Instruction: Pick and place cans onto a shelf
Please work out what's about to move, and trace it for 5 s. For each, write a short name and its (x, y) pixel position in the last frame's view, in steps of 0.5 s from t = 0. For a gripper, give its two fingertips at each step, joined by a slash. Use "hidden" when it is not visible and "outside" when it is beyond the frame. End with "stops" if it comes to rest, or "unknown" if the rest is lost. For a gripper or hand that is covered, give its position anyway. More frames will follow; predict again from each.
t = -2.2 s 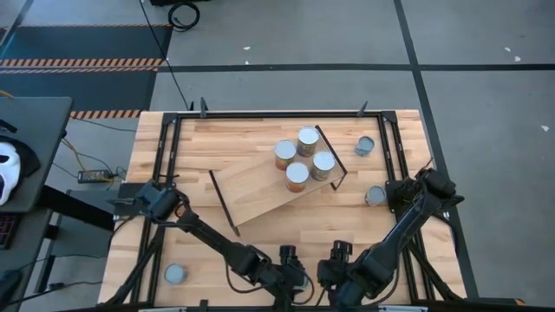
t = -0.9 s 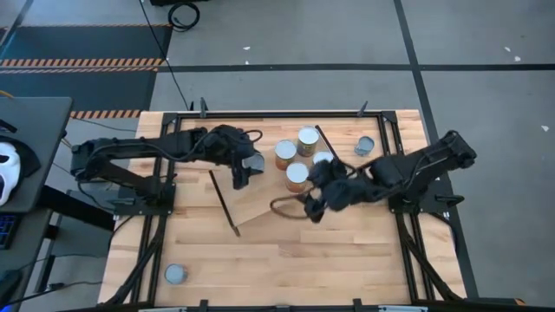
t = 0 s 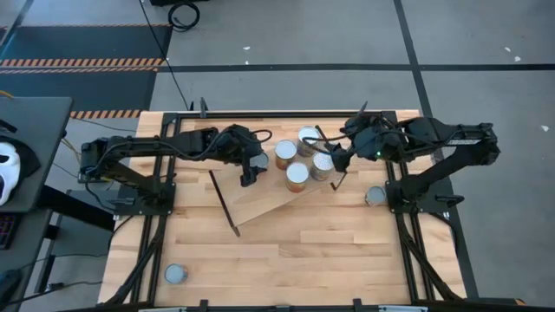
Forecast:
short can with patterned label: hidden (364, 146) (364, 146) (364, 146) (364, 146) (364, 146) (363, 143) (357, 124) (315, 105) (298, 136) (281, 167)
robot's left gripper: (264, 152)/(267, 170) (262, 155)/(266, 174) (261, 155)/(266, 173) (260, 153)/(265, 172) (257, 143)/(262, 162) (256, 141)/(261, 160) (256, 138)/(261, 157) (254, 141)/(258, 160) (244, 155)/(245, 177) (233, 157)/(233, 178) (233, 159)/(234, 179)
robot's right gripper: (324, 145)/(339, 130) (337, 121)/(356, 114) (350, 127)/(370, 129) (358, 141)/(375, 150) (358, 139)/(374, 149) (356, 141)/(372, 152) (357, 140)/(372, 148) (360, 126)/(376, 129) (311, 105)/(327, 103) (260, 174)/(265, 156) (270, 207)/(265, 188)

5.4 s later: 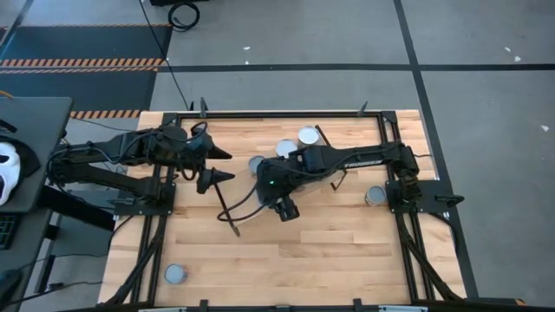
robot's left gripper: (232, 157)/(235, 175) (232, 156)/(235, 174) (233, 155)/(235, 175) (233, 155)/(235, 175) (236, 161)/(235, 182) (240, 184)/(234, 204) (258, 214)/(259, 226) (268, 208)/(270, 215) (267, 202)/(269, 209) (258, 205)/(259, 212) (250, 191)/(250, 199)
robot's right gripper: (270, 207)/(264, 189) (272, 204)/(266, 184) (273, 203)/(267, 183) (275, 201)/(270, 180) (272, 191)/(271, 169) (330, 188)/(335, 167) (368, 213)/(375, 196) (366, 215)/(373, 199) (364, 212)/(371, 195) (366, 210)/(377, 198) (364, 200)/(377, 191)

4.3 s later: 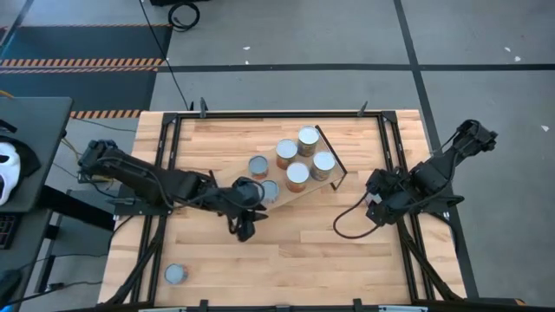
short can with green label: (375, 196) hidden hidden hidden hidden hidden (309, 246) (297, 253) (281, 261) (266, 270) (275, 272)
robot's left gripper: (267, 208)/(268, 215) (250, 194)/(251, 202) (249, 193)/(250, 200) (242, 197)/(242, 205) (227, 209)/(226, 217) (217, 225)/(217, 233) (220, 223)/(222, 235) (236, 242)/(238, 257) (232, 262)/(234, 283) (251, 264)/(251, 286) (268, 263)/(268, 284)
robot's right gripper: (369, 207)/(378, 192) (366, 203)/(379, 194) (363, 204)/(375, 194) (327, 225)/(338, 216) (360, 219)/(361, 202) (363, 217)/(359, 201) (326, 245)/(320, 229) (285, 274)/(278, 257) (288, 274)/(283, 254) (305, 275)/(308, 255) (317, 287)/(320, 268)

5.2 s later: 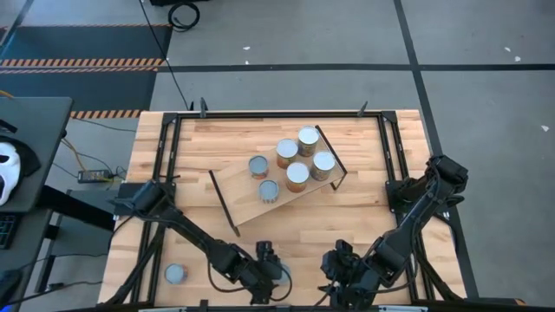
short can with green label: (280, 274) (285, 275) (272, 261) (259, 247) (234, 199) (232, 180) stops
robot's left gripper: (278, 264)/(277, 286) (287, 263)/(286, 285) (292, 264)/(292, 283) (284, 254)/(285, 275) (229, 179)/(236, 198) (231, 170)/(239, 185) (231, 167)/(241, 183) (232, 168)/(241, 184) (231, 168)/(241, 186) (233, 161)/(243, 181) (206, 241)/(201, 266)
robot's right gripper: (318, 289)/(321, 269) (317, 278)/(320, 260) (314, 278)/(318, 262) (317, 271)/(321, 255) (300, 263)/(301, 246) (286, 249)/(289, 232) (285, 249)/(287, 232) (284, 250)/(287, 232) (284, 254)/(287, 236) (284, 255)/(287, 237) (283, 251)/(285, 232)

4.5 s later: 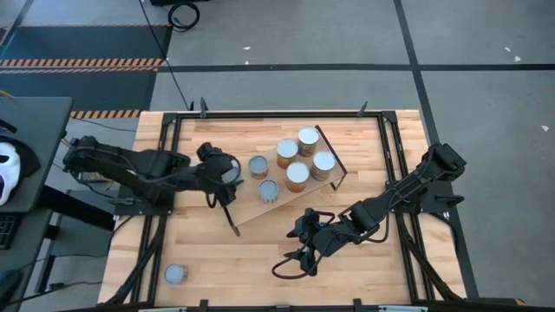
short can with pink label: (176, 274) (176, 274) (176, 274) hidden hidden hidden hidden (180, 266) (185, 266) (202, 254) (225, 221)
robot's left gripper: (233, 161)/(243, 181) (206, 241)/(201, 266) (164, 258)/(172, 276) (165, 263)/(177, 279) (170, 267)/(181, 283) (175, 268)/(186, 281) (170, 251)/(180, 262) (168, 257)/(175, 265) (172, 259)/(172, 260) (193, 254)/(193, 254) (225, 201)/(225, 201)
robot's right gripper: (284, 255)/(287, 237) (283, 251)/(285, 232) (275, 245)/(279, 223) (276, 247)/(281, 226) (276, 245)/(280, 224) (277, 243)/(281, 222) (278, 244)/(282, 224) (281, 251)/(285, 230) (285, 253)/(287, 231) (301, 224)/(303, 203) (307, 220)/(308, 199)

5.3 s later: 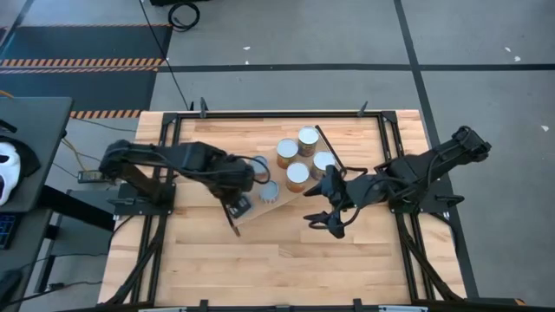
robot's left gripper: (235, 196)/(235, 196) (238, 195)/(238, 195) (237, 195)/(239, 197) (237, 188)/(241, 193) (299, 132)/(299, 135) (282, 85)/(282, 85) (252, 72)/(252, 72) (234, 66)/(234, 67) (222, 67)/(222, 68) (222, 80)/(222, 81) (221, 129)/(221, 130)
robot's right gripper: (304, 218)/(305, 196) (303, 217)/(302, 195) (299, 214)/(298, 190) (300, 198)/(299, 173) (318, 152)/(316, 134) (355, 130)/(355, 125) (379, 140)/(378, 137) (351, 150)/(351, 147) (386, 146)/(386, 142) (399, 150)/(398, 147) (394, 155)/(392, 151)

